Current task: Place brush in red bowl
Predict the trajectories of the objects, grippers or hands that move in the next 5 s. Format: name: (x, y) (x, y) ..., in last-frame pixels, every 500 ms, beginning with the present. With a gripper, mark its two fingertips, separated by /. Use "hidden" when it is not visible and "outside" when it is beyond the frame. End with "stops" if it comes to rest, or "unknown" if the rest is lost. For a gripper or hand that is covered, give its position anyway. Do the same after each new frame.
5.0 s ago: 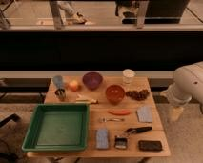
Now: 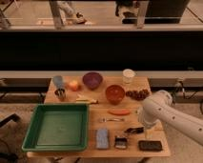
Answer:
robot's right gripper: (147, 136)/(136, 116) (146, 137)/(135, 116) (141, 139)/(130, 118) (137, 141)/(126, 120) (134, 136)/(126, 120) (131, 130)/(128, 123) (130, 124)/(128, 120) (133, 127)/(128, 117) (137, 133)/(127, 113) (138, 133)/(128, 113) (143, 131)/(132, 111)

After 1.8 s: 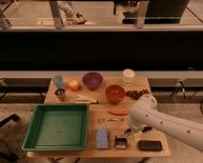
robot's right gripper: (135, 140)/(125, 119) (132, 130)/(127, 122) (132, 129)/(128, 121) (131, 124)/(128, 117) (136, 132)/(127, 114) (138, 133)/(127, 113) (140, 131)/(130, 111) (146, 130)/(136, 110) (150, 132)/(140, 112) (151, 133)/(141, 113) (152, 132)/(144, 116)

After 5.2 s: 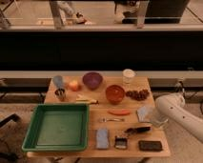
black-handled brush: (131, 136) (131, 136) (131, 136) (131, 136) (131, 133) (133, 129) (137, 126) (141, 122) (140, 117) (133, 111) (126, 103)
robot's right gripper: (152, 132)/(144, 117) (151, 135)/(142, 120) (148, 132)/(144, 125) (146, 128)/(145, 127) (148, 123)/(147, 122) (149, 119)/(148, 118) (151, 116)/(150, 114) (151, 115)/(151, 113) (152, 113)/(151, 111) (145, 108)/(144, 107) (137, 95)/(136, 94)

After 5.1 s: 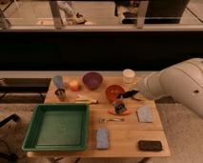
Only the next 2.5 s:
black-handled brush: (125, 101) (119, 92) (116, 87) (117, 86) (119, 85) (121, 85)
robot's right gripper: (135, 93)/(134, 92) (128, 84)/(127, 82) (122, 78)/(121, 76) (119, 72)/(118, 71) (122, 66)/(121, 65) (126, 74)/(125, 73)

